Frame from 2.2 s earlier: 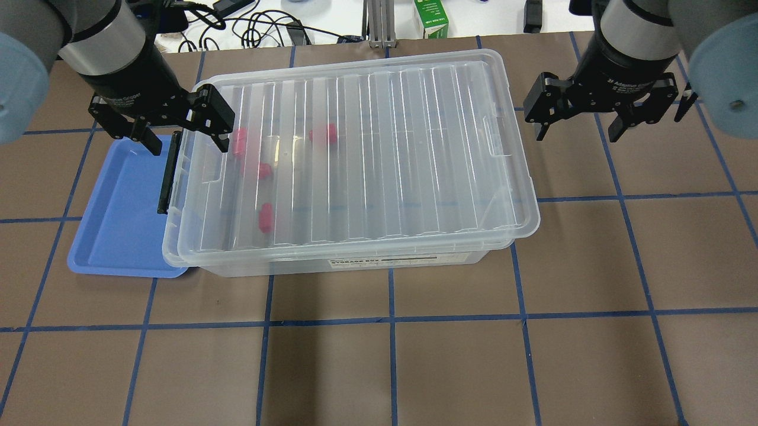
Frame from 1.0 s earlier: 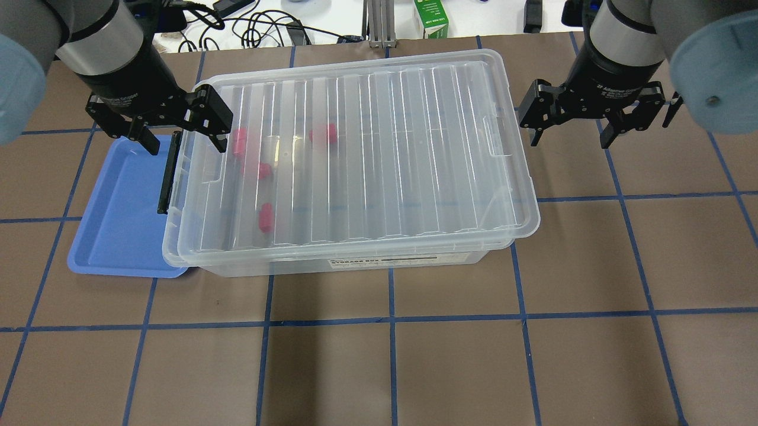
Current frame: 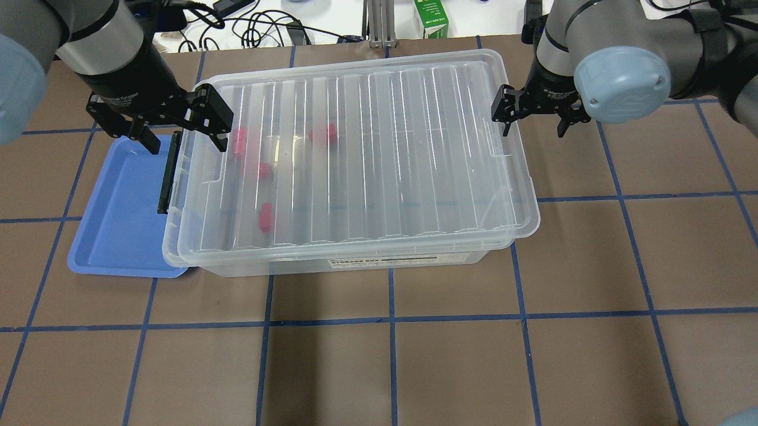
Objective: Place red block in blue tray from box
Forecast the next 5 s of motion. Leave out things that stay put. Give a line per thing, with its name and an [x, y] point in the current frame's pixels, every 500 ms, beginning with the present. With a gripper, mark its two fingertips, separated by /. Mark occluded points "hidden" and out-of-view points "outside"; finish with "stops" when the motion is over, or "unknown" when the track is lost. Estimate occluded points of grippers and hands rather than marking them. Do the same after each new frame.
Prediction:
clear plastic box lid: [352, 153] [363, 152] [375, 151] [386, 150] [407, 148] [425, 147] [441, 146] [454, 146] [462, 146] stops
robot's left gripper: [194, 123]/[250, 123] [195, 123]/[251, 123] [194, 123]/[250, 122] [194, 123]/[249, 123] [193, 123]/[249, 123] [194, 124]/[249, 124] [197, 126]/[252, 126] [201, 124]/[254, 123] [207, 130]/[260, 129] [223, 147]/[271, 147] [238, 168]/[283, 165]
robot's right gripper: [514, 125]/[562, 128] [518, 128]/[565, 131] [528, 126]/[576, 130] [544, 123]/[592, 128] [573, 121]/[621, 125] [591, 121]/[641, 123] [602, 121]/[652, 122] [615, 123]/[666, 121] [625, 124]/[676, 122] [629, 117]/[681, 114] [635, 95]/[693, 95]

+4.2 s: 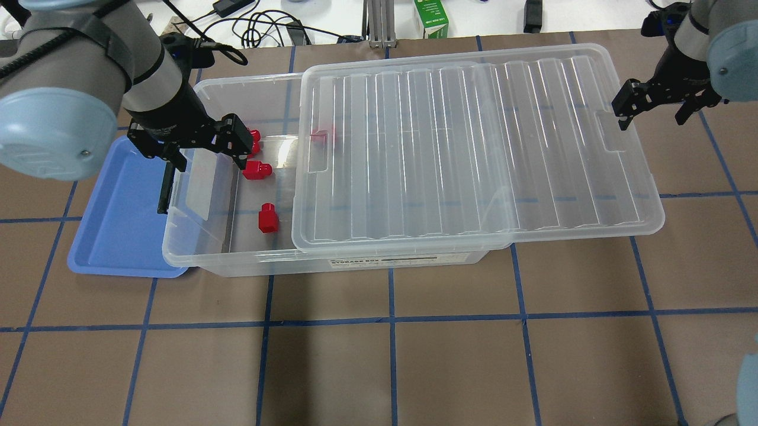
red block: [268, 218] [268, 218] [268, 218] [268, 218] [267, 216] [264, 212] [262, 207] [222, 169] [181, 130] [136, 134] [121, 176]
robot's left gripper: [215, 142]/[265, 141] [231, 157]/[278, 155] [245, 176]/[288, 174] [257, 193]/[297, 190] [272, 208]/[309, 205] [278, 206]/[303, 204] [278, 196]/[292, 195] [259, 147]/[274, 146] [214, 108]/[230, 108] [161, 116]/[176, 116] [147, 156]/[160, 156]
robot's right gripper: [626, 124]/[677, 121] [634, 105]/[688, 103] [620, 93]/[680, 94] [565, 99]/[625, 101] [559, 99]/[619, 103] [563, 100]/[622, 103] [564, 102]/[623, 105] [565, 109]/[624, 112] [602, 107]/[661, 111] [648, 102]/[705, 101] [663, 122]/[716, 122]

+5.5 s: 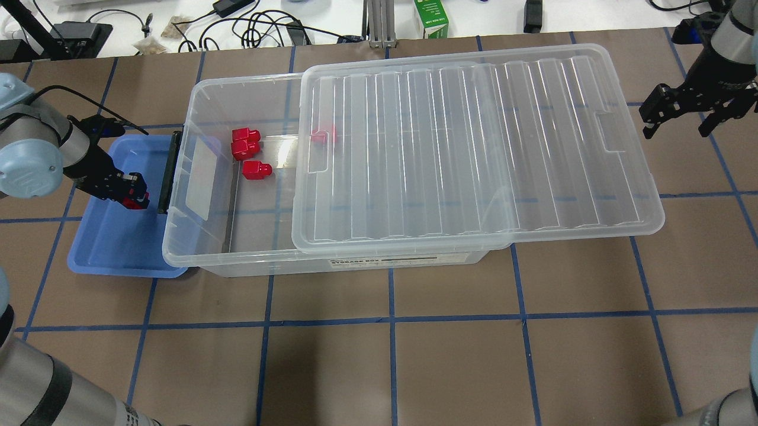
clear plastic box lid: [465, 146] [462, 146] [439, 147] [408, 149] [383, 151] [361, 152] [349, 153] stops
robot's left gripper: [160, 179]/[173, 179] [154, 176]/[172, 177] [132, 146]/[163, 148] [138, 96]/[180, 99] [176, 90]/[225, 92] [204, 99]/[255, 101] [195, 101]/[248, 102] [193, 103]/[247, 104] [192, 108]/[246, 109] [195, 118]/[248, 120] [196, 119]/[249, 121]
robot's right gripper: [650, 132]/[701, 133] [636, 134]/[685, 135] [613, 132]/[662, 133] [585, 130]/[635, 131] [559, 129]/[608, 132] [538, 130]/[587, 134] [526, 129]/[575, 134] [532, 120]/[583, 125] [548, 112]/[605, 122] [537, 117]/[597, 124] [535, 125]/[596, 126]

